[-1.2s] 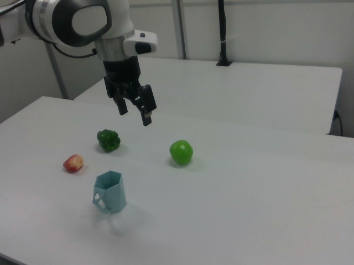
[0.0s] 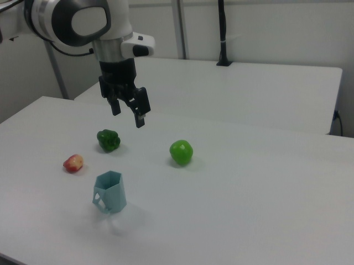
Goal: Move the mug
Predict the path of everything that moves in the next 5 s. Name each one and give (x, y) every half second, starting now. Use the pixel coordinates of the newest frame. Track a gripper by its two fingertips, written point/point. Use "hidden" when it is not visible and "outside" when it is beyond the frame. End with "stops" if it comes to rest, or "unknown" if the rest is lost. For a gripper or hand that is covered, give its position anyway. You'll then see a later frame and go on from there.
light blue mug: (110, 192) (110, 192) (110, 192) (110, 192) (110, 192) (111, 191) (111, 190) (109, 186) (101, 171) (93, 155) (66, 158)
gripper: (141, 126)/(119, 115) (134, 128)/(112, 118) (103, 168)/(81, 157) (97, 192)/(77, 181) (105, 202)/(89, 193) (104, 206)/(92, 199) (103, 208)/(92, 202) (100, 206)/(95, 203) (104, 191)/(98, 188) (84, 172)/(77, 170) (56, 173)/(50, 172)

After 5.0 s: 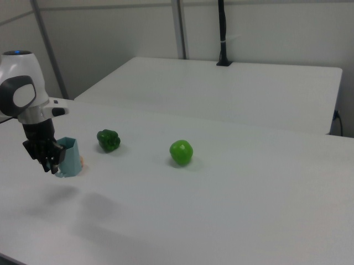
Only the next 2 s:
light blue mug: (66, 158) (62, 165) (58, 171) stops
gripper: (56, 174)/(49, 172) (45, 181)/(39, 180) (48, 186)/(42, 185) (53, 186)/(36, 182) (70, 148)/(50, 141)

